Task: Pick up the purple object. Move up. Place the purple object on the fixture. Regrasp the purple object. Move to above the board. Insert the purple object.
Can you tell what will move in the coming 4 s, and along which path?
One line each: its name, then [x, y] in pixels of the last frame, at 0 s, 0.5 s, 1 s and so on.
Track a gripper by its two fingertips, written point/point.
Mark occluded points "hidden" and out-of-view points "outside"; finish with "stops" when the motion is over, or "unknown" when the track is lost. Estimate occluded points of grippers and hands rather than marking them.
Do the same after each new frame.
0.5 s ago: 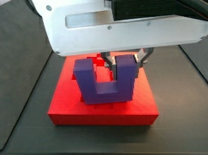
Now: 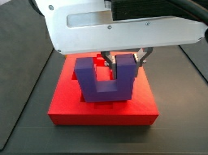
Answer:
purple U-shaped block: [106, 79] [105, 79] [104, 80] [103, 80] [104, 79] [103, 80] [103, 79] [101, 82] [101, 85]
gripper: [134, 73]/[114, 75] [132, 74]/[113, 75] [131, 75]/[112, 76] [131, 75]/[112, 76] [131, 74]/[112, 76] [131, 75]/[111, 76] [131, 74]/[112, 75] [128, 78]/[110, 78] [127, 83]/[110, 84]

